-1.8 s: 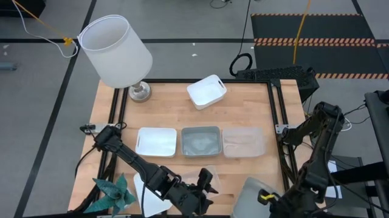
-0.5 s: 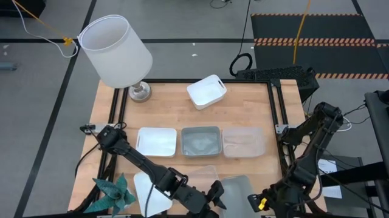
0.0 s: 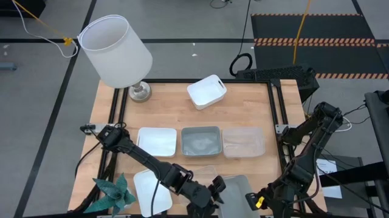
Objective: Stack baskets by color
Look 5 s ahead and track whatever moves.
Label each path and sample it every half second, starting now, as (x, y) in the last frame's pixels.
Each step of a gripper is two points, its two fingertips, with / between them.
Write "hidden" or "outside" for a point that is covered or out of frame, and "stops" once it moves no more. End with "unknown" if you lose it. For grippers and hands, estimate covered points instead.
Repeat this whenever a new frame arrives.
gray plastic basket: (236, 200) (235, 200) (235, 199) (231, 192) (221, 179) (212, 162) (204, 148) (199, 142) (199, 139) stops
robot's left gripper: (223, 203)/(219, 207) (219, 205)/(218, 205) (217, 204)/(217, 204) (216, 202)/(216, 202) (210, 188)/(210, 188) (203, 174)/(203, 174) (204, 162)/(204, 162) (200, 158)/(200, 158) (199, 154)/(199, 154) (200, 153)/(200, 154) (201, 151)/(201, 152)
robot's right gripper: (254, 209)/(254, 209) (251, 208)/(250, 208) (250, 211)/(242, 204) (257, 208)/(246, 193) (253, 195)/(246, 178) (248, 193)/(245, 176) (247, 202)/(244, 186) stops

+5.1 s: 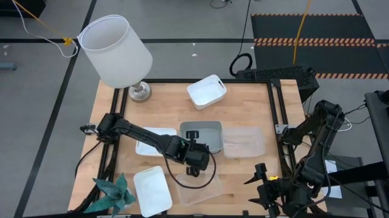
clear plastic basket: (199, 185) (199, 185) (199, 185) (199, 185) (199, 185) (199, 185) (201, 185) (204, 185) (211, 183) (230, 172) (244, 151)
robot's left gripper: (201, 151)/(201, 152) (203, 148)/(203, 154) (198, 148)/(198, 154) (190, 152)/(190, 159) (190, 151)/(190, 157) (191, 151)/(191, 157) (191, 151)/(191, 157) (191, 151)/(191, 157) (188, 152)/(188, 158) (184, 158)/(184, 164) (178, 171)/(179, 177)
robot's right gripper: (248, 200)/(244, 185) (247, 200)/(243, 185) (224, 202)/(221, 188) (211, 210)/(207, 196) (209, 204)/(206, 192) (212, 200)/(210, 192) (214, 195)/(213, 192) (216, 196)/(216, 196) (228, 197)/(228, 197) (248, 185)/(248, 185) (263, 164)/(263, 164)

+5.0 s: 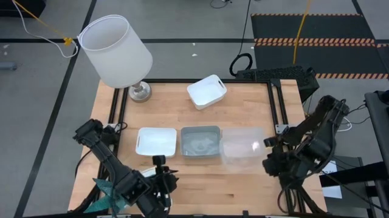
clear plastic basket: (244, 151) (248, 144) (249, 140) (248, 139) (247, 139) stops
robot's left gripper: (178, 171)/(179, 177) (180, 175)/(181, 182) (180, 175)/(181, 182) (180, 175)/(181, 182) (180, 175)/(181, 182) (180, 175)/(181, 182) (180, 176)/(181, 183) (177, 183)/(178, 190) (166, 200)/(168, 207) (168, 206)/(170, 217) (167, 205)/(169, 211)
robot's right gripper: (263, 164)/(263, 164) (269, 155)/(269, 155) (268, 151)/(268, 151) (264, 150)/(264, 150) (260, 150)/(260, 150) (259, 151)/(259, 151) (257, 154)/(256, 148) (256, 156)/(255, 149) (254, 157)/(252, 150) (252, 160)/(250, 152) (250, 162)/(248, 155)

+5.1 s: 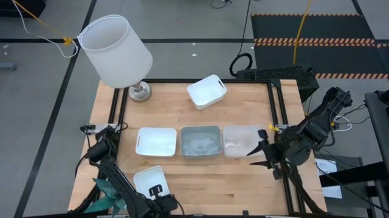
white plastic basket: (153, 191) (159, 198) (172, 195) (186, 187) (189, 184) (190, 184) (191, 185) (192, 185) (194, 185) (195, 181) (199, 168)
robot's left gripper: (168, 205)/(169, 209) outside outside (174, 212)/(173, 212) (173, 205)/(173, 205) (173, 205)/(173, 205) (174, 204)/(173, 204) (175, 207)/(175, 207) (184, 195)/(181, 199) (186, 194)/(183, 214) (203, 197)/(202, 216)
robot's right gripper: (250, 164)/(247, 156) (237, 172)/(234, 165) (227, 193)/(223, 186) (209, 204)/(205, 197) (216, 191)/(211, 181) (217, 189)/(214, 185) (215, 190)/(213, 188) (216, 193)/(214, 191) (217, 192)/(217, 191) (214, 192)/(214, 192) (216, 188)/(216, 188)

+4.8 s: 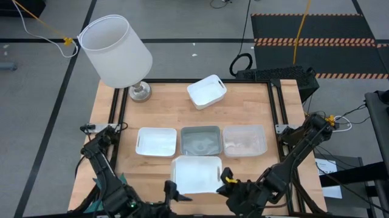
white plastic basket: (196, 174) (202, 159) (206, 150) (207, 148) (207, 149) (203, 151) (192, 153) (177, 150) (162, 144) (154, 137) (154, 138)
robot's left gripper: (193, 200)/outside (208, 187)/(206, 199) (200, 167)/(198, 177) (204, 164)/(202, 173) (202, 161)/(199, 170) (200, 167)/(200, 167) (189, 173)/(189, 173) (172, 178)/(172, 178) (162, 161)/(162, 161) (152, 155)/(152, 155) (152, 153)/(152, 153)
robot's right gripper: (217, 191)/(217, 191) (218, 181)/(218, 181) (220, 172)/(220, 172) (220, 171)/(220, 170) (219, 171)/(219, 171) (219, 171)/(219, 171) (221, 184)/(219, 176) (246, 199)/(242, 186) (251, 202)/(248, 191) stops

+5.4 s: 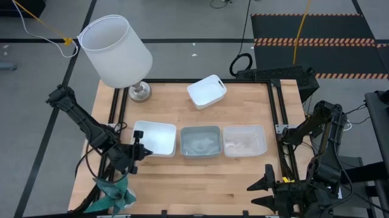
robot's left gripper: (153, 153)/(153, 153) (153, 154)/(153, 154) (154, 155)/(154, 155) (154, 151)/(154, 155) (159, 146)/(160, 152) (169, 131)/(170, 137) (169, 123)/(171, 129) stops
robot's right gripper: (251, 201)/(248, 190) (251, 201)/(248, 190) (251, 201)/(248, 190) (251, 201)/(248, 190) (247, 194)/(245, 183) (220, 150)/(219, 140) (206, 102)/(206, 92) (208, 102)/(207, 94) (212, 102)/(211, 96) (214, 98)/(214, 97) (214, 100)/(214, 99)

